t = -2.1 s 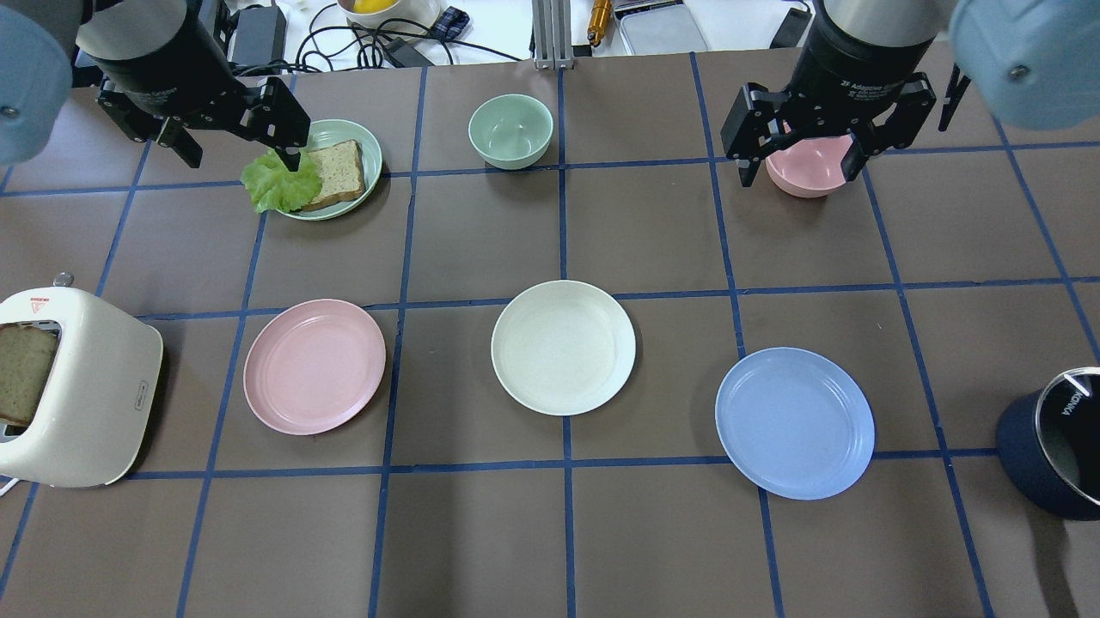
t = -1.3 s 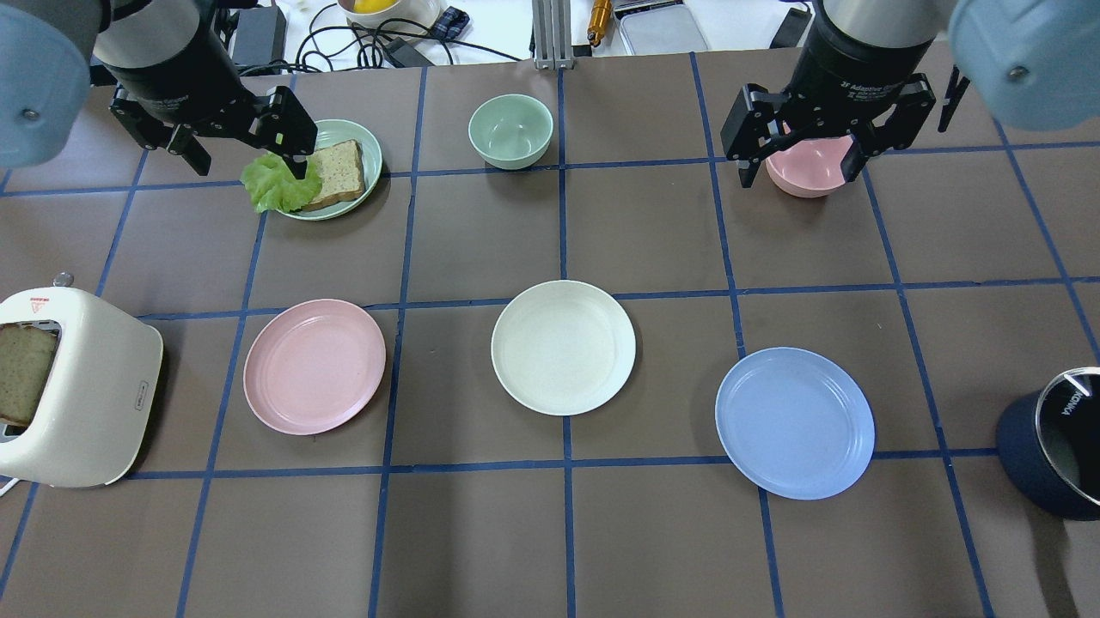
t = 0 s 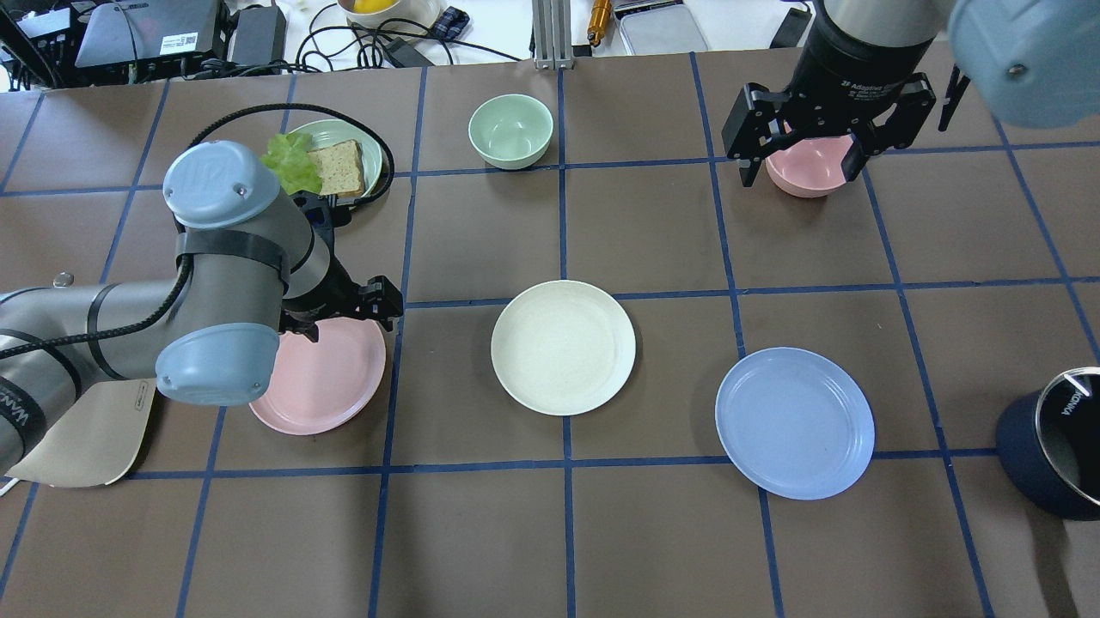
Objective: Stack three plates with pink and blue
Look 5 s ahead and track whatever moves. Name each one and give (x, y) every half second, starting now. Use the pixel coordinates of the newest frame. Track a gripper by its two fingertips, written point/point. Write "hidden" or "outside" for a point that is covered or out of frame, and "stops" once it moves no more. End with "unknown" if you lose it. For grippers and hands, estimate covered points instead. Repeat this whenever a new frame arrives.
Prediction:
pink plate: (314, 366) (314, 366) (314, 366) (308, 366) (309, 363) (314, 328) (360, 288) (416, 273) (471, 296) (503, 308) (532, 319)
robot's left gripper: (319, 335)/(387, 325) (337, 369)/(396, 360) (353, 376)/(394, 369) (369, 368)/(384, 367) (378, 356)/(382, 356) (386, 320)/(389, 320) (426, 287)/(429, 288) (487, 275)/(490, 276) (539, 303)/(542, 304) (572, 318)/(575, 318) (611, 321)/(613, 321)
robot's right gripper: (749, 178)/(842, 174) (750, 176)/(844, 173) (748, 181)/(841, 178) (748, 185)/(839, 182) (760, 187)/(850, 184) (826, 226)/(911, 218) (871, 283)/(949, 274) (852, 376)/(924, 371) (837, 415)/(897, 411) (850, 424)/(878, 421) (852, 427)/(874, 425)

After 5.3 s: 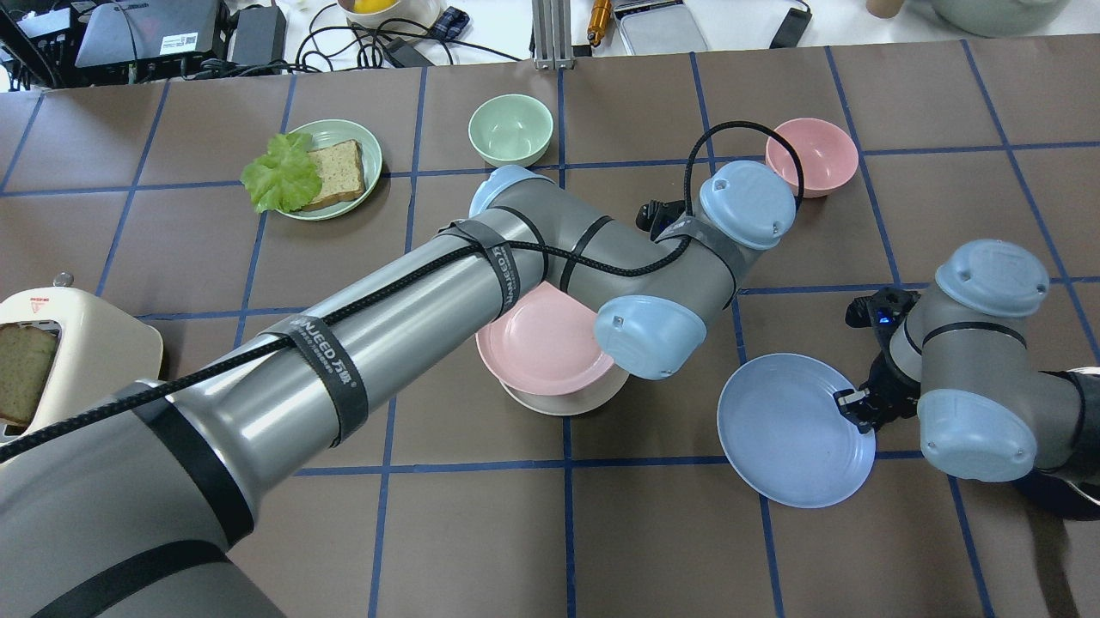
blue plate: (796, 431) (809, 406) (823, 382) (834, 360) (838, 350) (842, 345) (811, 336) (764, 328) (640, 334) (564, 345) (559, 343)
robot's left gripper: (619, 332)/(622, 332) (619, 343)/(623, 344) (623, 343)/(626, 344) (626, 338)/(629, 338) (624, 335)/(628, 336) (605, 323)/(650, 330) (587, 279)/(653, 290) (507, 209)/(580, 218) (375, 162)/(451, 175) (276, 169)/(356, 182) (247, 186)/(326, 194)
robot's right gripper: (860, 425)/(867, 424) (871, 407)/(877, 406) (895, 368)/(899, 368) (907, 342)/(911, 342) (911, 332)/(914, 332) (914, 325)/(918, 325) (890, 316)/(894, 315) (820, 306)/(824, 305) (699, 318)/(702, 318) (630, 331)/(633, 331) (623, 329)/(626, 328)

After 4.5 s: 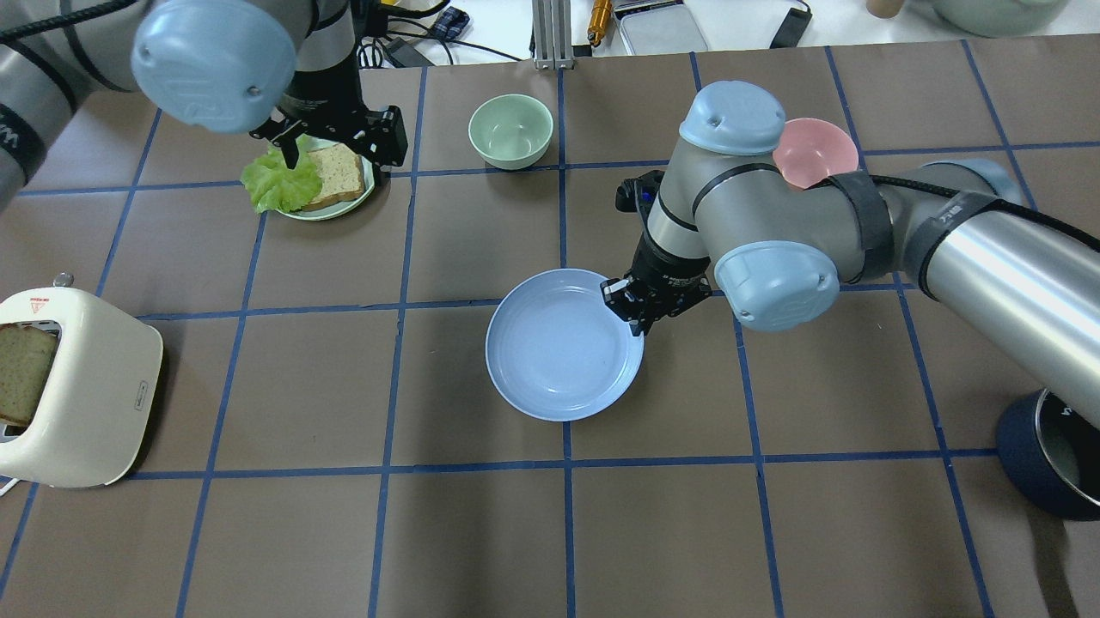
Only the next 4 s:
robot's left gripper: (278, 168)/(359, 182) (247, 186)/(326, 193) (258, 191)/(336, 198) (259, 198)/(336, 209) (254, 197)/(331, 214) (248, 193)/(328, 206) (247, 198)/(329, 201) (243, 197)/(325, 200) (229, 196)/(312, 198)
robot's right gripper: (630, 331)/(633, 331) (623, 329)/(627, 329) (619, 321)/(632, 320) (614, 279)/(675, 273) (678, 187)/(758, 180) (788, 174)/(888, 167) (795, 147)/(897, 137) (788, 140)/(881, 129) (784, 135)/(883, 124)

